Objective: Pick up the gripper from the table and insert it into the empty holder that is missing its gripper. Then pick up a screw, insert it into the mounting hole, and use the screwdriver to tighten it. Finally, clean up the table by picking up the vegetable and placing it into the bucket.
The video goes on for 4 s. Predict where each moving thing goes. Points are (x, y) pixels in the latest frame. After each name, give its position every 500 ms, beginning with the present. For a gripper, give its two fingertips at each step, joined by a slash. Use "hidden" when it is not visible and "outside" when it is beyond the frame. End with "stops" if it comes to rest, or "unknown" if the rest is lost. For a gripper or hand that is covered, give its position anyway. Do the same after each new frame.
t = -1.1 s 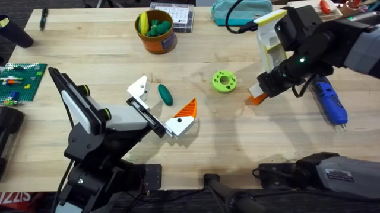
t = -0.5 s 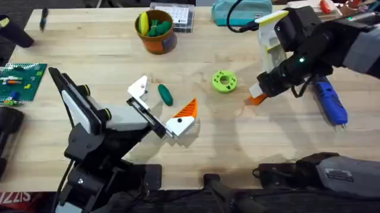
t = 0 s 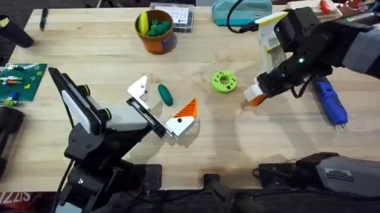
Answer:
right gripper: (252, 106)/(249, 101) (250, 107)/(248, 102) (252, 106)/(249, 102) (252, 106)/(249, 102) (252, 105)/(249, 102) (252, 105)/(249, 102) (251, 105)/(249, 102) (251, 105)/(249, 102) (258, 78)/(256, 74)

